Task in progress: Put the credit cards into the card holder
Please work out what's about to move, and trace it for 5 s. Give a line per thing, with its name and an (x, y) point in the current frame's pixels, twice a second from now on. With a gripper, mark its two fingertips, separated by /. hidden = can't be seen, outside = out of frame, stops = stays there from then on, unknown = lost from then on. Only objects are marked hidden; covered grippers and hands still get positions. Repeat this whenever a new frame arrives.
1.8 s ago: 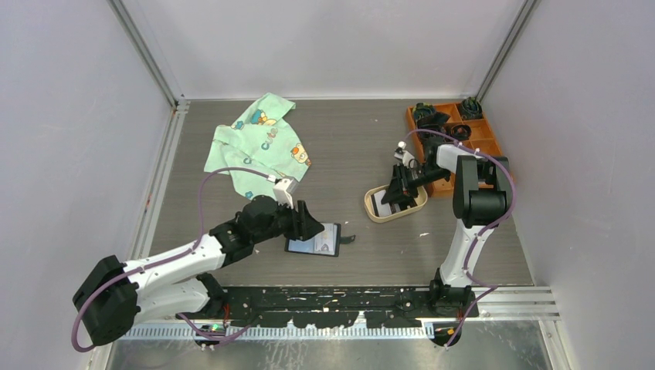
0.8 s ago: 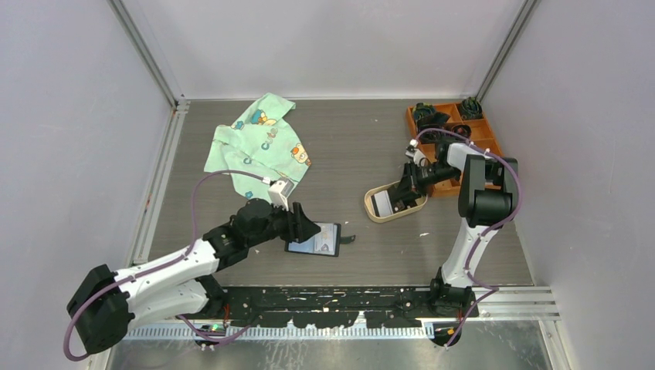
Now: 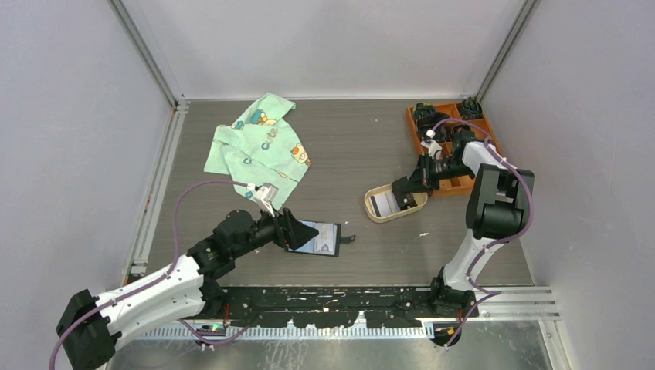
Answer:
black credit card: (402, 188) (397, 189) (396, 189) (383, 200) (370, 211) (367, 213) (361, 222) (344, 243) stops
robot's left gripper: (303, 224)/(318, 230) (307, 226)/(321, 231) (310, 226)/(323, 230) (323, 218)/(333, 222) (342, 220)/(347, 229) (365, 218)/(367, 222) (359, 228)/(359, 228) (340, 250)/(340, 250) (335, 245)/(336, 246) stops
robot's right gripper: (401, 191)/(401, 191) (395, 191)/(395, 192) (394, 190)/(394, 190) (372, 192)/(372, 192) (369, 211)/(369, 211) (367, 212)/(367, 211) (371, 219)/(367, 208) (374, 226)/(371, 214) (372, 207)/(382, 186) (357, 229)/(356, 213) (348, 235)/(347, 230)

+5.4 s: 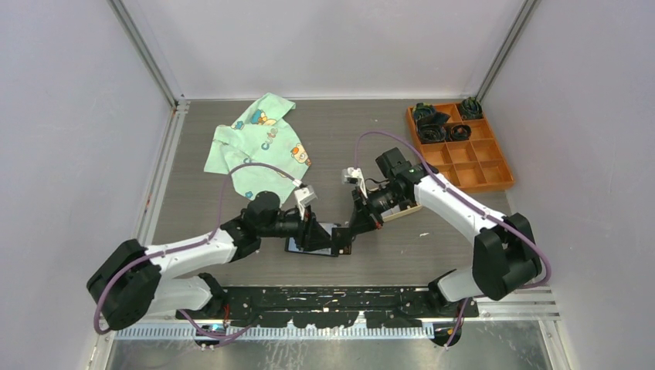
black credit card: (341, 241) (331, 234) (324, 231) (319, 232) (318, 234) (316, 235) stops
robot's left gripper: (330, 237)/(333, 243) (291, 234)/(305, 239) (277, 244)/(293, 245) (281, 242)/(291, 243) (282, 242)/(291, 242) (282, 242)/(291, 242) (282, 242)/(291, 242) (283, 242)/(292, 242) (283, 242)/(292, 242) (285, 238)/(294, 239) (310, 241)/(314, 241)
robot's right gripper: (346, 234)/(346, 234) (337, 229)/(337, 229) (330, 226)/(330, 226) (326, 227)/(326, 227) (325, 229)/(325, 229) (322, 234)/(322, 234) (319, 233)/(319, 233) stops

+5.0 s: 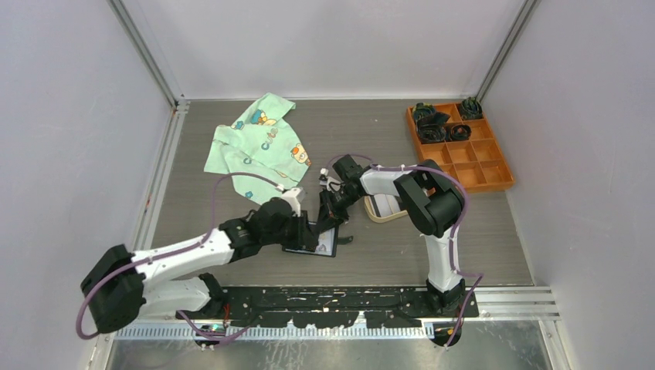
black credit card: (312, 237) (310, 239) (309, 239) (309, 239) (307, 239) (305, 238) (303, 239) (301, 239) stops
robot's left gripper: (313, 241)/(318, 241) (325, 237)/(330, 237) (322, 237)/(328, 239) (320, 235)/(327, 237) (316, 233)/(323, 235) (313, 229)/(320, 230) (318, 233)/(320, 233) (315, 233)/(317, 234) (308, 233)/(311, 233) (301, 222)/(312, 225) (278, 230)/(297, 234)
robot's right gripper: (316, 232)/(317, 233) (315, 232)/(317, 233) (315, 232)/(317, 233) (312, 229)/(318, 231) (313, 226)/(320, 228) (316, 227)/(322, 229) (322, 222)/(324, 222) (323, 221)/(324, 221) (323, 221)/(324, 221) (326, 212)/(327, 212) (314, 195)/(316, 190)

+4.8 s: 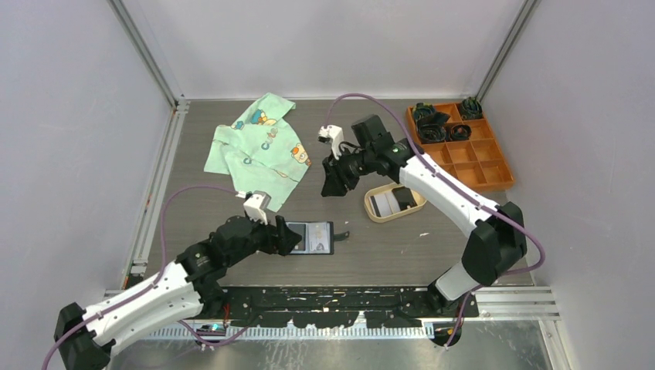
robot's left gripper: (280, 229)/(300, 235) (280, 237)/(293, 236) (285, 238)/(294, 236) (284, 238)/(293, 236) (284, 240)/(293, 237) (286, 242)/(294, 240) (289, 240)/(296, 238) (291, 241)/(297, 239) (297, 239)/(303, 236) (304, 237)/(310, 234) (299, 233)/(306, 232)
robot's right gripper: (323, 194)/(327, 187) (306, 232)/(306, 232) (304, 238)/(304, 238) (306, 240)/(306, 240) (307, 239)/(307, 239) (307, 239)/(307, 239) (307, 240)/(307, 240) (307, 239)/(308, 238) (310, 224)/(313, 223) stops

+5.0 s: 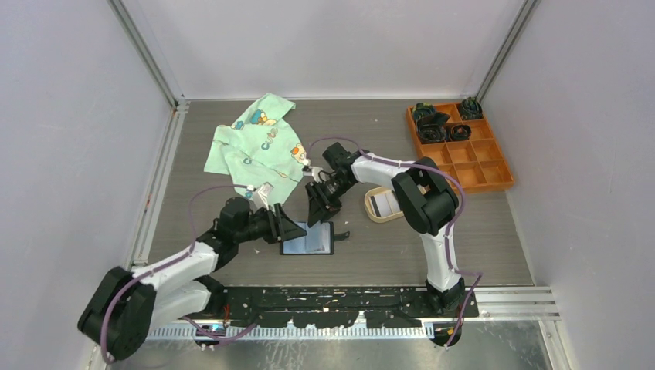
robot's left gripper: (299, 233)/(306, 232) (291, 235)/(299, 234) (293, 241)/(301, 240) (295, 242)/(306, 243) (298, 242)/(311, 244) (301, 238)/(314, 241) (301, 234)/(314, 236) (302, 238)/(313, 239) (302, 239)/(312, 240) (295, 241)/(306, 241) (280, 234)/(293, 235)
robot's right gripper: (309, 226)/(315, 226) (307, 231)/(312, 231) (308, 232)/(315, 230) (309, 232)/(314, 231) (309, 231)/(312, 231) (308, 232)/(311, 231) (308, 232)/(311, 231) (309, 232)/(311, 231) (308, 232)/(312, 231) (311, 230)/(319, 228) (336, 205)/(343, 197)

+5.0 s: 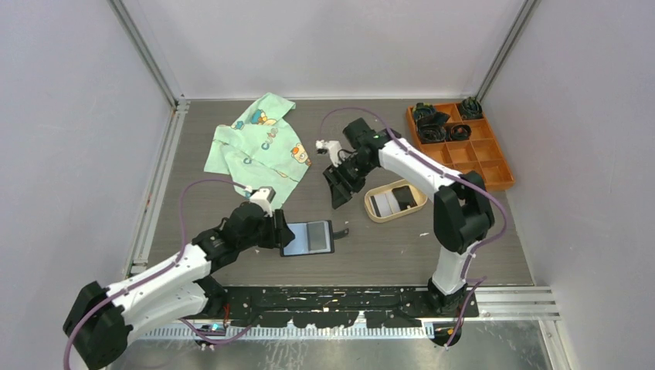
beige oval tray of cards: (395, 201) (395, 201) (395, 201) (393, 202) (390, 203) (390, 203) (389, 203) (385, 203) stops
robot's left gripper: (281, 234)/(294, 235) (288, 229)/(305, 233) (306, 228)/(319, 230) (307, 228)/(320, 230) (308, 228)/(320, 230) (309, 229)/(321, 231) (313, 233)/(324, 234) (317, 232)/(327, 233) (327, 227)/(336, 227) (344, 214)/(358, 212) (352, 212)/(356, 211)
robot's right gripper: (334, 207)/(342, 199) (384, 187)/(395, 182) (380, 198)/(389, 198) (380, 203)/(387, 203) (374, 204)/(379, 206) (375, 200)/(381, 200) (373, 201)/(381, 202) (366, 202)/(371, 205) stops

